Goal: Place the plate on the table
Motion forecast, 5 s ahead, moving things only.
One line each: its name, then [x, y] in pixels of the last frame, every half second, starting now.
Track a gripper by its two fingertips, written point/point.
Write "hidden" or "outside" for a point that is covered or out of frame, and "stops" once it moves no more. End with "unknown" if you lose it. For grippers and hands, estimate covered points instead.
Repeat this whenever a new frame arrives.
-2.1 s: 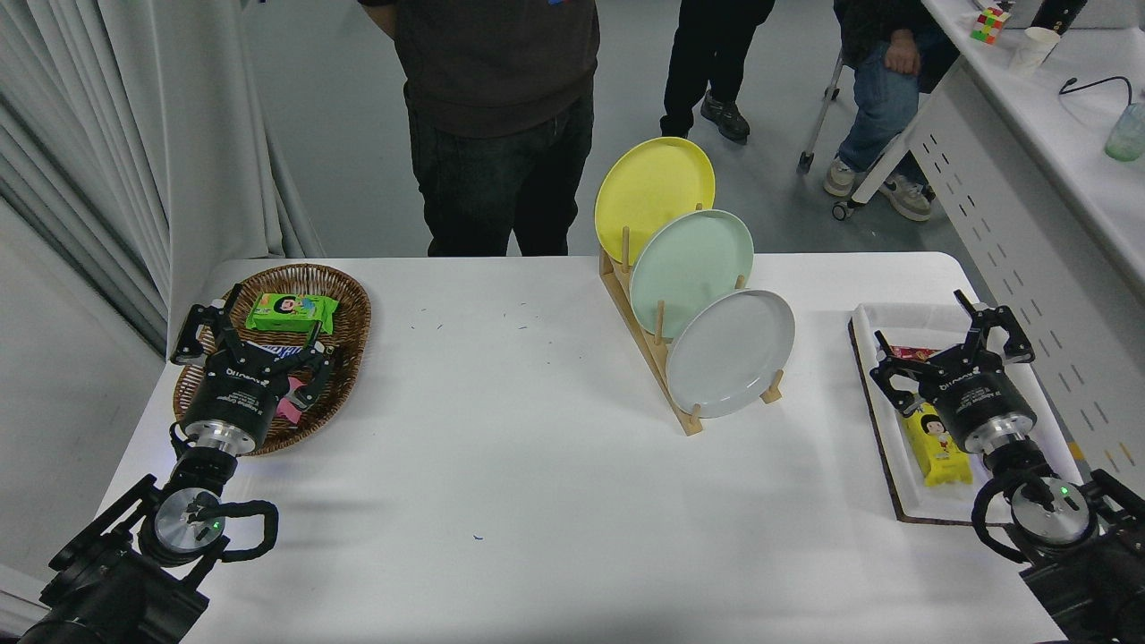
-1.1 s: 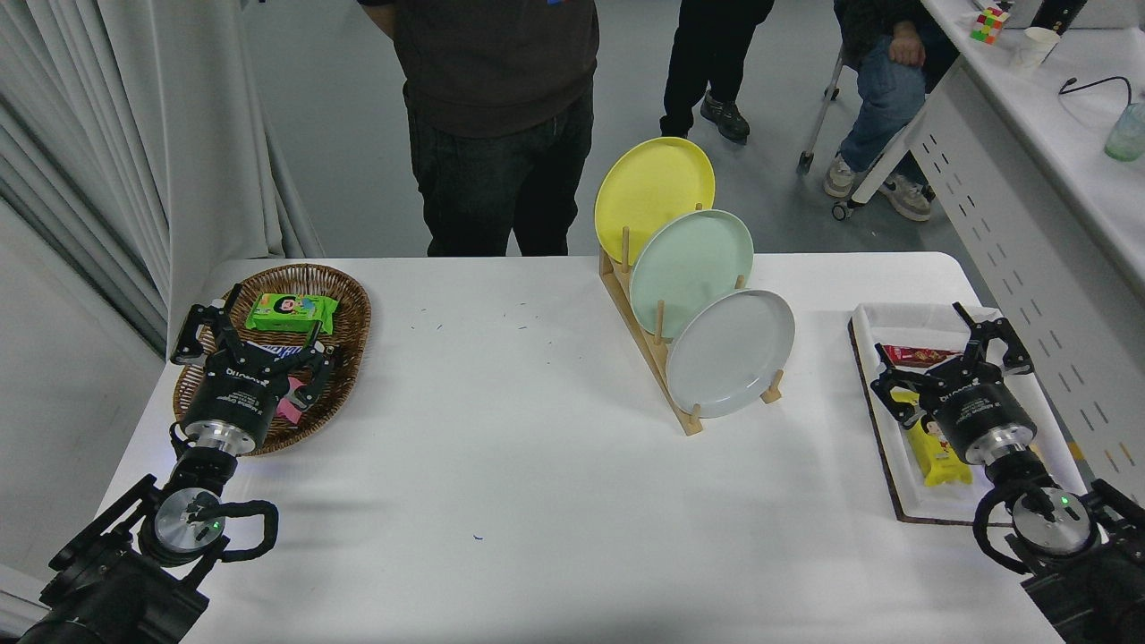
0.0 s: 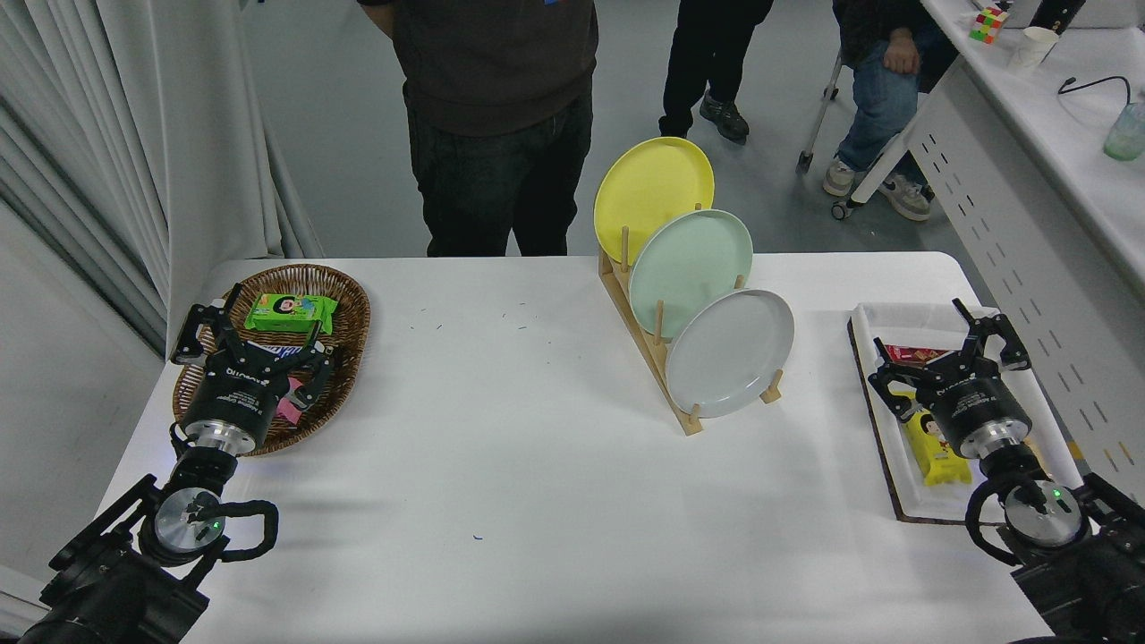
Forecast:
robot's right gripper: [957, 299]/[883, 334] [942, 289]/[874, 332] [942, 278]/[877, 328] [938, 260]/[884, 324] [935, 258]/[898, 331] [911, 233]/[883, 310] [867, 243]/[846, 322] [822, 236]/[806, 315] [791, 227]/[780, 307] [784, 231]/[774, 310] [775, 236]/[768, 316]

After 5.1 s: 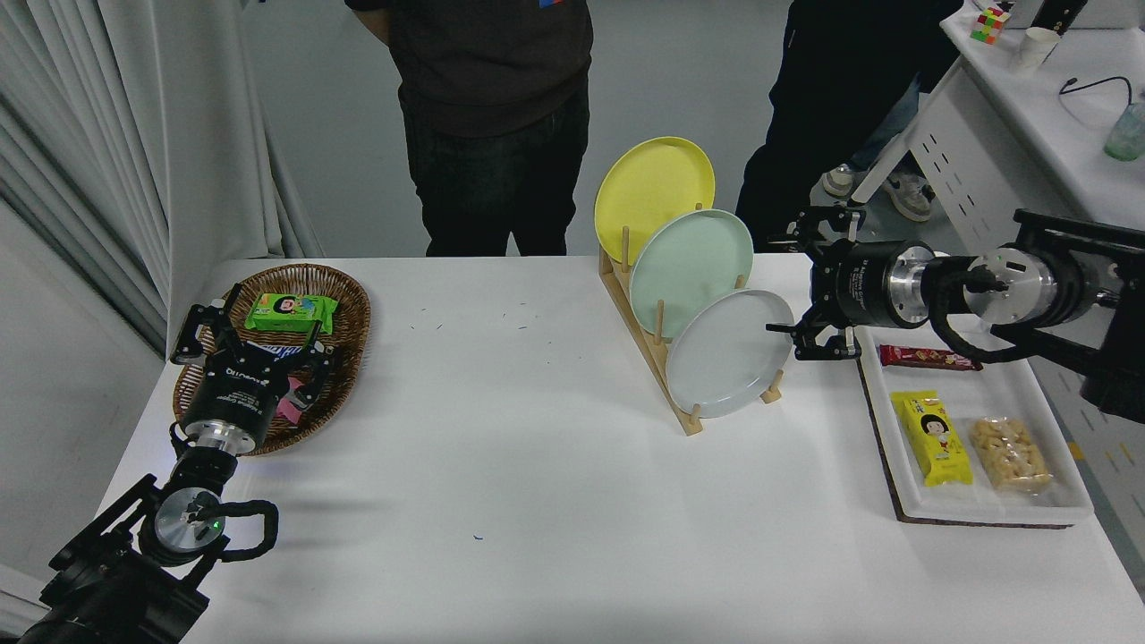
robot's right gripper: [772, 239]/[768, 319] [750, 235]/[750, 315] [743, 227]/[741, 307] [744, 220]/[745, 300] [747, 240]/[752, 318] [742, 242]/[751, 317] [734, 242]/[744, 317] [728, 245]/[739, 318] [727, 252]/[739, 321] [727, 245]/[735, 307] [723, 254]/[731, 312]

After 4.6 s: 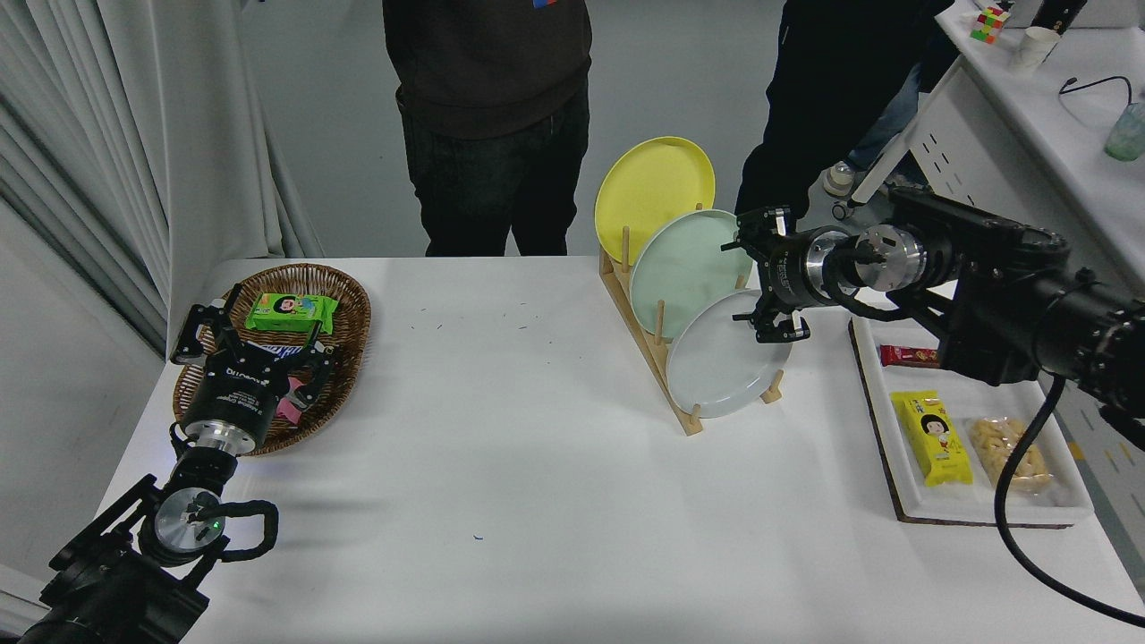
robot's right gripper: [727, 248]/[735, 306] [720, 258]/[728, 313] [712, 270]/[720, 313] [712, 272]/[718, 308] [713, 272]/[719, 306] [714, 275]/[720, 305] [712, 278]/[717, 306] [710, 282]/[714, 306] [715, 278]/[720, 303] [720, 279]/[724, 301] [726, 277]/[730, 298]

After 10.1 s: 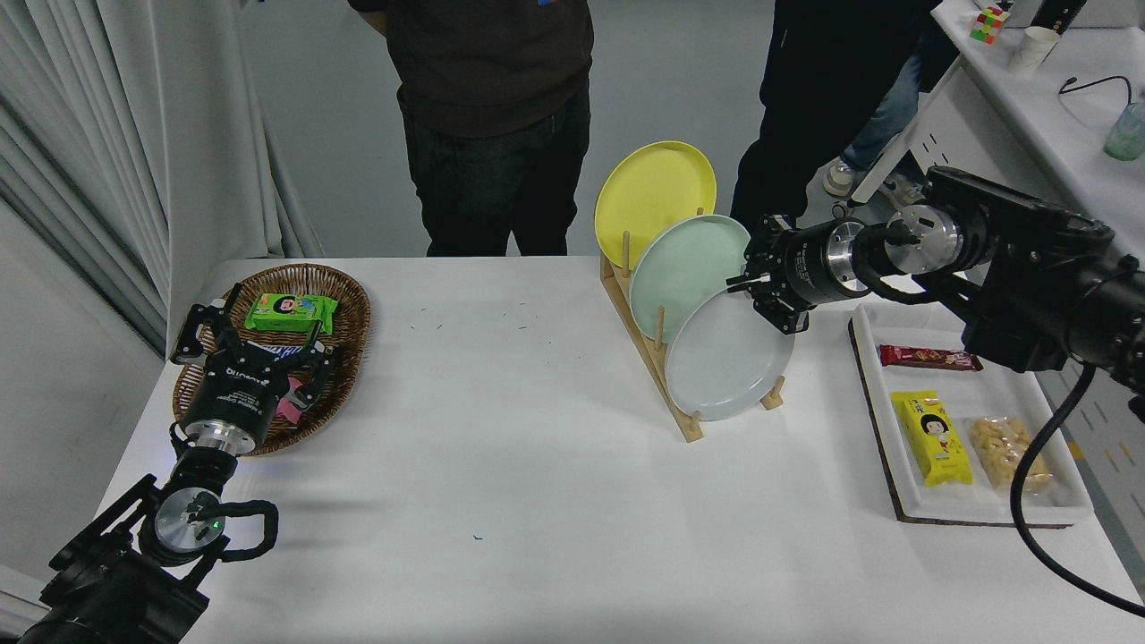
grey plate: [730, 352] [728, 345] [714, 324] [706, 277] [711, 212] [712, 150] [671, 165] [605, 211] [537, 274] [507, 344] [505, 388]
robot's right gripper: [730, 279]/[731, 282] [726, 266]/[726, 269] [711, 246]/[711, 246] [704, 195]/[704, 195] [714, 116]/[714, 116] [724, 36]/[724, 36] [702, 49]/[702, 49] [597, 108]/[597, 108] [513, 174]/[513, 174] [482, 265]/[482, 265] [486, 298]/[486, 298]

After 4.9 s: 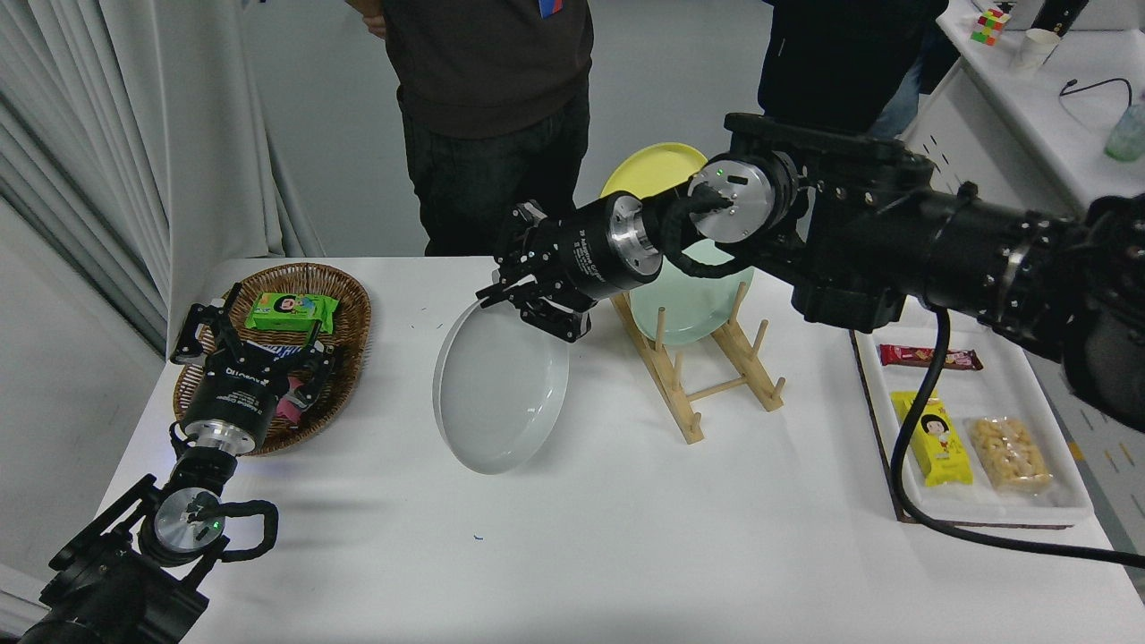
grey plate: [501, 383] [529, 416] [554, 479] [583, 520] [605, 516] [603, 513] [597, 509] [592, 505] [589, 510] [590, 513] [600, 515]
robot's right gripper: [481, 297]/[481, 297] [510, 329]/[510, 329] [536, 380]/[536, 380] [579, 452]/[579, 452] [610, 425]/[610, 425] [622, 434]/[622, 434] [616, 427]/[616, 427] [620, 431]/[620, 431] [617, 434]/[617, 434] [617, 437]/[617, 438] [628, 427]/[623, 446]

